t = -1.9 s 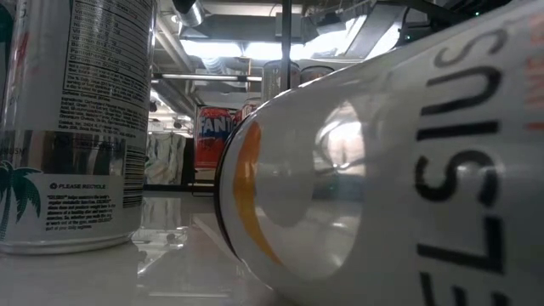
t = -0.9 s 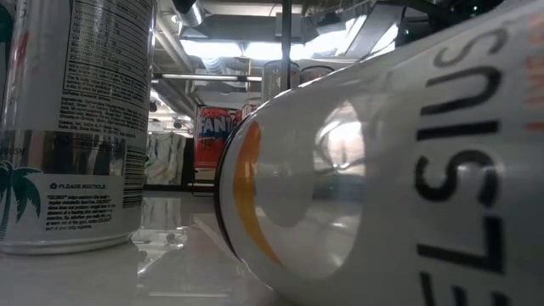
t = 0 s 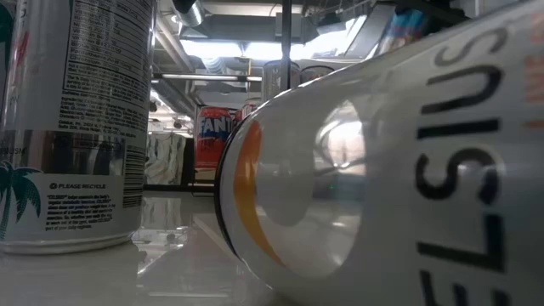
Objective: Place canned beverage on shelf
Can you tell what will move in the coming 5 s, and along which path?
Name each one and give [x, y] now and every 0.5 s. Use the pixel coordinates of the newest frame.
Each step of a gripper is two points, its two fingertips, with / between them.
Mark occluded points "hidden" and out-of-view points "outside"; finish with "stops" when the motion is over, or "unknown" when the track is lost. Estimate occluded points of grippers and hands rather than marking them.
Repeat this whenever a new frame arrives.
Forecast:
slim blue can: [396, 51] [387, 47] [400, 72] [411, 94] [414, 103] [415, 106] stops
robot's right gripper: [399, 15]/[407, 42] [387, 2]/[392, 34] [392, 40]/[401, 63] [397, 38]/[409, 61] [403, 49]/[414, 70] [405, 50]/[415, 71] [406, 47]/[416, 67] [407, 56]/[417, 75] [410, 56]/[419, 75] [410, 56]/[420, 76] [413, 51]/[427, 82]

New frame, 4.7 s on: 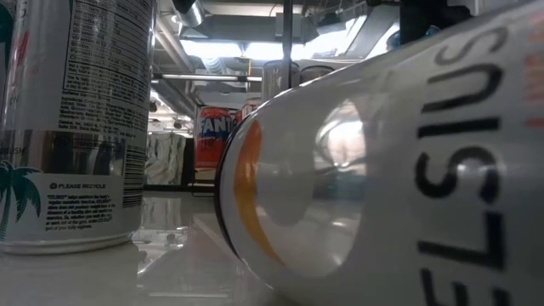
robot's right gripper: [414, 53]/[426, 80] [414, 48]/[427, 79] [415, 24]/[429, 63] outside/[428, 33] outside outside outside outside outside outside outside

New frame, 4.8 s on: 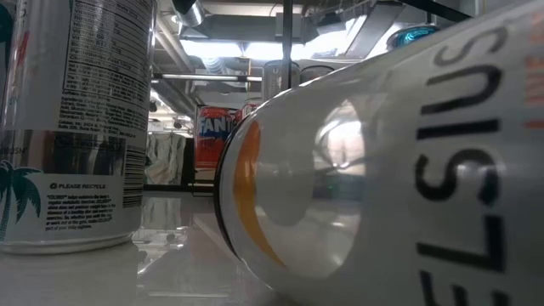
slim silver can: hidden hidden hidden hidden hidden hidden [413, 12] [408, 22] [405, 31] [405, 39] [409, 42]
robot's right gripper: outside outside outside outside outside outside outside [416, 15]/[394, 31] [408, 38]/[386, 53] [412, 44]/[387, 60] [414, 45]/[388, 67]

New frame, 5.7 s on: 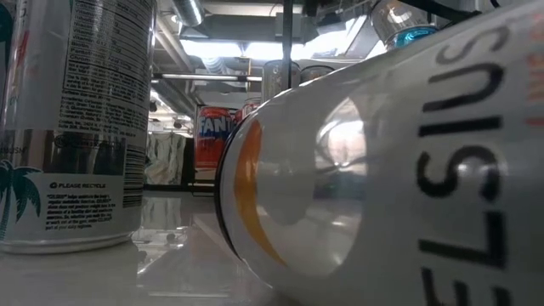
robot's left gripper: outside outside [388, 18]/outside [391, 26]/outside [393, 25]/outside [392, 28]/outside [394, 22]/outside [396, 21]/outside [396, 21]/outside [393, 28]/outside [393, 27]/outside

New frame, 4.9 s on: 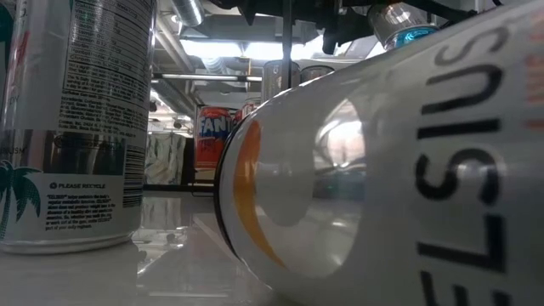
slim silver can: [412, 46] [409, 47] [410, 47] [411, 47] [411, 47] [413, 46] [415, 46] [415, 45] [407, 43] [400, 42] [364, 54]
robot's left gripper: [393, 27]/outside [390, 36]/[405, 5] [392, 34]/outside [387, 40]/[404, 7] [390, 34]/[407, 3] [396, 26]/outside [396, 25]/outside [396, 25]/outside [391, 22]/outside [372, 16]/outside [347, 32]/[364, 10]
robot's right gripper: [421, 38]/[392, 64] [418, 39]/[390, 65] [423, 37]/[393, 63] [423, 37]/[392, 62] [423, 35]/[393, 61] [426, 33]/[395, 59] [427, 33]/[395, 59] [433, 30]/[393, 61] [441, 24]/[388, 65] [423, 18]/[382, 56] [417, 24]/[380, 62]

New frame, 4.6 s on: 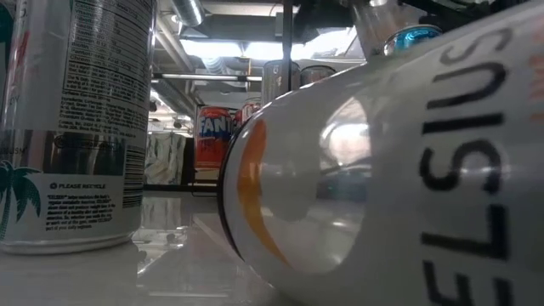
slim silver can: [387, 41] [359, 57] [337, 73] [342, 88] [342, 94] [342, 94] [343, 94] [343, 94] [343, 94] [344, 94] [339, 100]
robot's left gripper: [365, 20]/outside [343, 39]/[360, 18] [330, 53]/[347, 34] [332, 65]/[351, 50] [333, 73]/[353, 58] [333, 73]/[355, 57] [333, 73]/[355, 56] [333, 73]/[356, 56] [333, 73]/[356, 56] [335, 73]/[357, 54] [324, 77]/[350, 61]

